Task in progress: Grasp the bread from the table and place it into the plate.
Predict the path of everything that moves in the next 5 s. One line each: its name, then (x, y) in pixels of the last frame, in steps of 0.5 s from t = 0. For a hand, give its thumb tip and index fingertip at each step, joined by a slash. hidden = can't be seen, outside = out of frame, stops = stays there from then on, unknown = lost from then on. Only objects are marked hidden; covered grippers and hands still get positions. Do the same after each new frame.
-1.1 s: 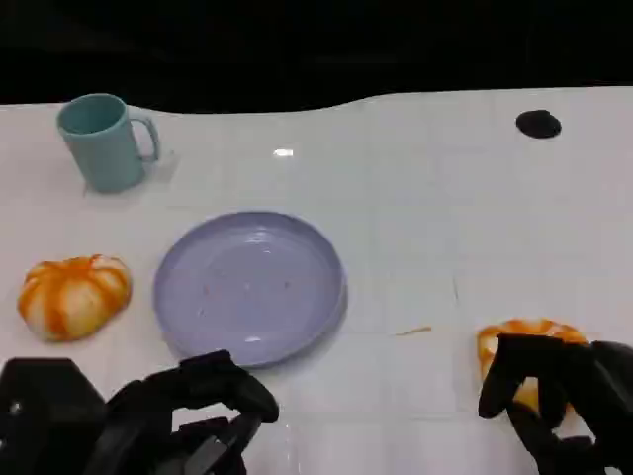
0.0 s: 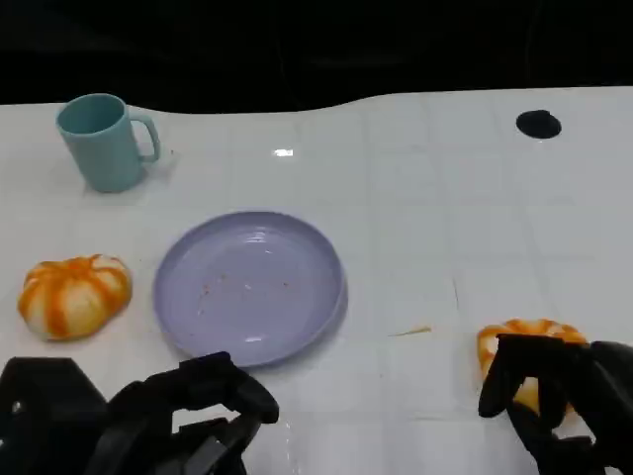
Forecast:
round striped bread: (532, 369) (532, 369) (532, 369) (527, 365) (521, 360) (514, 334) (515, 321) (438, 296) (341, 267) (295, 262) (256, 303)
left robot hand: (255, 417)/(274, 418) (255, 417)/(274, 418) (255, 417)/(274, 418) (257, 415)/(276, 415) (260, 413)/(278, 413) (264, 413)/(283, 414) (267, 412)/(285, 412) (271, 417)/(290, 417) (275, 423)/(295, 424) (281, 429)/(301, 429) (283, 429)/(303, 431)
right robot hand: (510, 405)/(485, 414) (522, 404)/(482, 374) (529, 427)/(492, 318) (521, 414)/(489, 320) (512, 401)/(486, 322) (490, 370)/(477, 308) (489, 359)/(472, 303) (412, 332)/(396, 282) (316, 299)/(303, 256) (271, 293)/(254, 243) (251, 299)/(232, 223)

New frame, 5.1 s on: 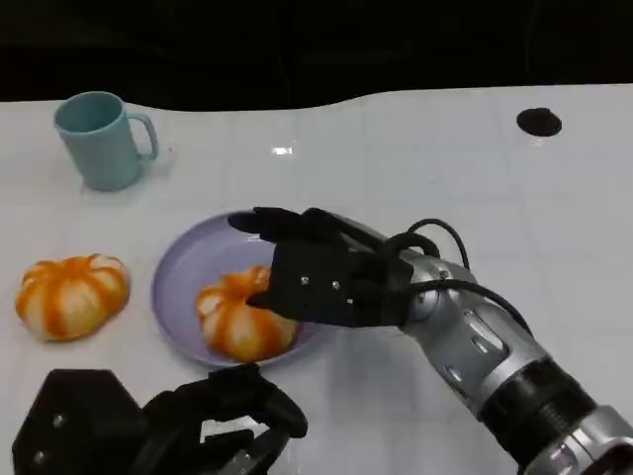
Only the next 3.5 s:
left robot hand: (283, 429)/(303, 431) (282, 427)/(302, 429) (278, 425)/(298, 426) (274, 422)/(294, 423) (269, 418)/(288, 420) (262, 418)/(281, 419) stops
right robot hand: (247, 301)/(228, 219) (287, 313)/(258, 216) (363, 349)/(329, 275) (438, 379)/(407, 361) (499, 408)/(474, 418) (519, 419)/(497, 428) stops

